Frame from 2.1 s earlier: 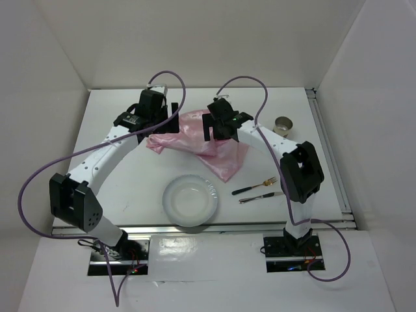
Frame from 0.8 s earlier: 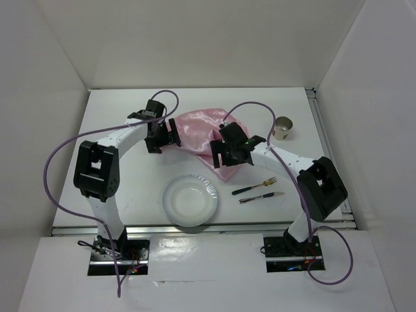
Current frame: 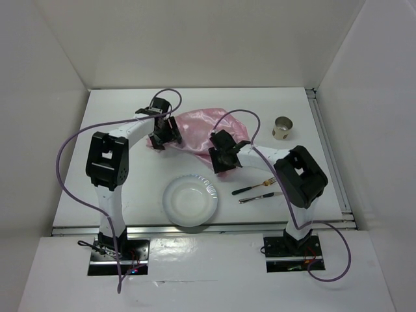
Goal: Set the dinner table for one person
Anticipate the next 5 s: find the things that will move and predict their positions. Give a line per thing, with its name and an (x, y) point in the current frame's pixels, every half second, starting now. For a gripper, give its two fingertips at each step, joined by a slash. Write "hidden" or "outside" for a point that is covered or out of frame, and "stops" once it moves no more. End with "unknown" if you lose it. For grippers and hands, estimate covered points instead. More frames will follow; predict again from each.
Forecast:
pink satin placemat: (204, 138) (202, 128) (182, 116) (179, 109) (180, 107) (182, 124) (189, 131) (191, 134) (191, 134) (190, 133) (176, 109)
robot's left gripper: (164, 148)/(178, 143) (168, 120)/(168, 120) (144, 89)/(144, 89) (146, 83)/(146, 83) (143, 97)/(143, 97) (147, 104)/(165, 99) (132, 114)/(142, 111) (138, 154)/(151, 146) (142, 147)/(155, 137) (150, 138)/(150, 138) (137, 89)/(137, 89)
robot's right gripper: (216, 171)/(223, 169) (225, 158)/(225, 158) (238, 109)/(238, 109) (242, 86)/(242, 86) (245, 94)/(245, 94) (232, 127)/(248, 124) (236, 144)/(242, 145) (238, 164)/(247, 173) (235, 162)/(242, 172) (238, 162)/(238, 162) (235, 100)/(235, 100)

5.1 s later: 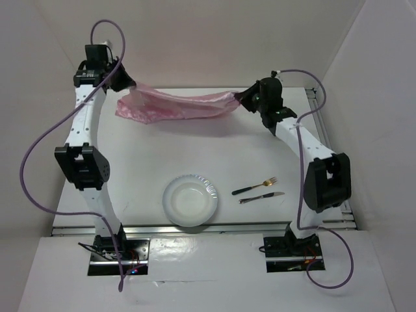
pink satin placemat: (174, 106) (185, 134) (188, 141) (188, 141) (189, 141) (190, 141) (190, 142) (191, 141) (190, 127) (187, 108) (190, 119)
robot's left gripper: (134, 83)/(134, 83) (121, 147)/(138, 139) (122, 178)/(132, 169) (124, 181)/(133, 170) (131, 173)/(131, 173) (129, 165)/(129, 165) (132, 165)/(132, 165) (132, 165)/(132, 165) (131, 147)/(131, 147) (103, 76)/(103, 76) (106, 75)/(106, 75)
robot's right gripper: (237, 96)/(237, 96) (246, 149)/(246, 149) (246, 154)/(246, 154) (244, 154)/(244, 154) (240, 151)/(248, 157) (243, 163)/(254, 171) (242, 167)/(252, 177) (247, 173)/(248, 174) (248, 153)/(248, 153) (266, 82)/(266, 82) (269, 71)/(269, 71)

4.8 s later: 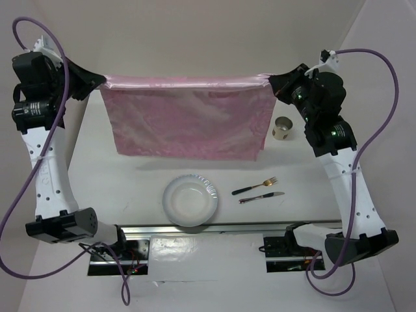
pink satin placemat: (189, 116) (192, 113) (194, 91) (196, 133) (196, 136) stops
robot's left gripper: (102, 77)/(102, 77) (116, 69)/(116, 69) (125, 88)/(125, 88) (119, 149)/(132, 135) (134, 139)/(134, 139) (143, 158)/(143, 158) (144, 160)/(144, 160) (143, 163)/(143, 163) (134, 145)/(134, 144) (131, 134)/(132, 134) (133, 135)/(134, 134)
robot's right gripper: (273, 77)/(273, 77) (259, 62)/(259, 62) (260, 75)/(260, 75) (253, 129)/(266, 137) (242, 127)/(242, 127) (241, 153)/(241, 153) (244, 162)/(244, 162) (245, 166)/(245, 166) (231, 144)/(247, 149) (210, 194)/(228, 193) (201, 199)/(217, 197)

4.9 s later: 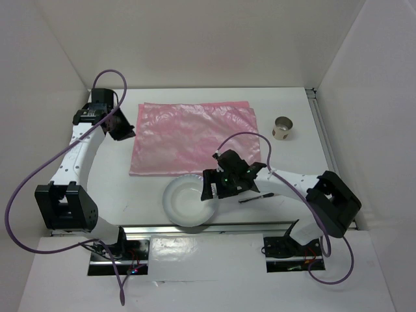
white plate: (190, 200) (190, 200) (188, 201) (191, 196) (197, 156) (198, 138) stops
robot's right gripper: (202, 199)/(218, 197) (202, 200)/(215, 199) (204, 199)/(211, 198) (204, 192)/(208, 192) (212, 145)/(214, 145) (215, 133)/(216, 134) (213, 132)/(214, 134) (213, 134)/(215, 136) (209, 133)/(217, 138) (216, 127)/(233, 132) (279, 104)/(296, 114)

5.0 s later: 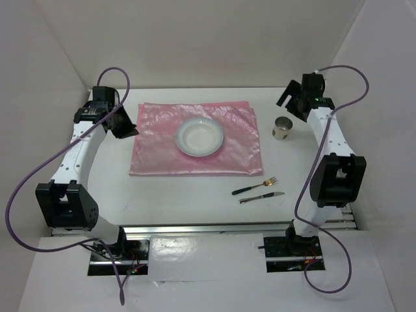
metal cup: (282, 128) (282, 128) (274, 118) (259, 109) (242, 112) stops
robot's left gripper: (136, 133)/(137, 132) (139, 135)/(140, 134) (142, 136)/(144, 136) (145, 134)/(146, 133) (144, 135)/(145, 135) (144, 137)/(145, 136) (151, 127)/(155, 126) (221, 164)/(226, 168) (238, 190)/(242, 195) stops
robot's right gripper: (279, 104)/(296, 114) (285, 126)/(298, 135) (290, 134)/(290, 134) (256, 95)/(256, 96) (250, 114)/(250, 114) (237, 109)/(254, 114) (247, 96)/(266, 103) (271, 162)/(290, 173) (289, 158)/(308, 174) (297, 152)/(315, 169) (300, 148)/(319, 165)

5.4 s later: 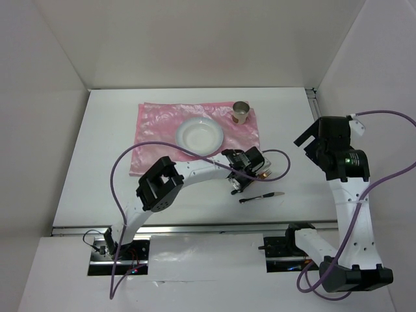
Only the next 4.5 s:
gold fork with dark handle: (252, 183) (229, 160) (183, 129) (163, 132) (159, 141) stops
silver table knife: (261, 197) (261, 197) (261, 197) (261, 197) (261, 197) (261, 197) (261, 197) (260, 194) (264, 191) (247, 157)
robot's left gripper: (238, 188)/(240, 191) (234, 190)/(237, 193) (172, 138)/(176, 138) (158, 146)/(162, 145) (155, 151)/(159, 151) (153, 153)/(165, 152) (146, 145)/(166, 143) (142, 131)/(163, 128) (145, 131)/(166, 128) (150, 124)/(171, 121)
robot's right gripper: (302, 142)/(322, 160) (306, 135)/(326, 153) (283, 139)/(304, 151) (264, 171)/(281, 182) (253, 194)/(267, 204) (251, 196)/(263, 204) (252, 193)/(260, 199) (255, 195)/(258, 198) (262, 193)/(264, 195) (247, 151)/(249, 152)

